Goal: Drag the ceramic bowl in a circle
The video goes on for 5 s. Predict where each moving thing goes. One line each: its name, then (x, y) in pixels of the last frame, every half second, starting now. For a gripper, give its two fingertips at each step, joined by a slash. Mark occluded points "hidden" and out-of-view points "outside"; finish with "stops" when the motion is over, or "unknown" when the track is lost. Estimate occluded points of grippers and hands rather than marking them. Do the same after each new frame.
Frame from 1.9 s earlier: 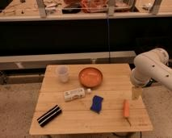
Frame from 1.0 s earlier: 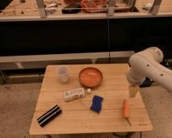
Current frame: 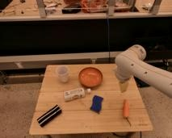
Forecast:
robot's right gripper: (121, 92)/(112, 74) (118, 89)/(108, 72) (116, 87)/(105, 71) (114, 85)/(102, 70) (112, 84)/(100, 70) (110, 84)/(97, 70) (108, 84)/(95, 71) (106, 85)/(93, 73) (106, 85)/(94, 73) (105, 86)/(93, 74) (105, 87)/(93, 76)

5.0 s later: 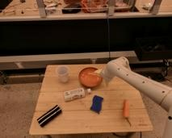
orange ceramic bowl: (91, 78) (91, 78) (91, 78) (91, 78) (91, 78) (91, 78) (90, 81) (94, 81) (99, 81) stops
robot's right gripper: (105, 87)/(93, 76) (105, 88)/(93, 77) (105, 89)/(93, 78) (105, 88)/(95, 80) (104, 88)/(95, 81) (99, 86)/(97, 84) (99, 88)/(98, 88) (102, 89)/(101, 89) (109, 90)/(108, 89) (111, 89)/(110, 88) (109, 90)/(108, 89)

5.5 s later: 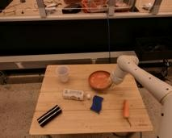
orange ceramic bowl: (101, 80) (101, 80) (101, 80) (101, 80) (100, 81) (100, 81) (100, 82) (99, 84) (99, 86) (98, 87) (97, 89)
robot's right gripper: (108, 89)/(107, 88) (108, 89)/(108, 88) (109, 89)/(108, 88) (107, 89)/(106, 88) (109, 89)/(108, 88) (109, 89)/(108, 88) (109, 91)/(108, 90) (108, 93)/(107, 92) (109, 93)/(107, 93) (108, 94)/(107, 94) (108, 96)/(106, 96)

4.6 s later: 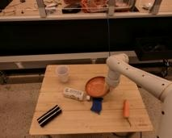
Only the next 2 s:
orange ceramic bowl: (98, 87) (97, 90) (97, 93) (95, 96) (90, 101)
white plastic bottle: (76, 95) (76, 93) (77, 92) (74, 93) (72, 94)
blue sponge: (97, 105) (98, 107) (99, 109) stops
robot's right gripper: (108, 95)/(106, 94) (108, 97)/(107, 96) (109, 100)/(107, 99) (107, 103)/(105, 102) (102, 106)/(101, 105)

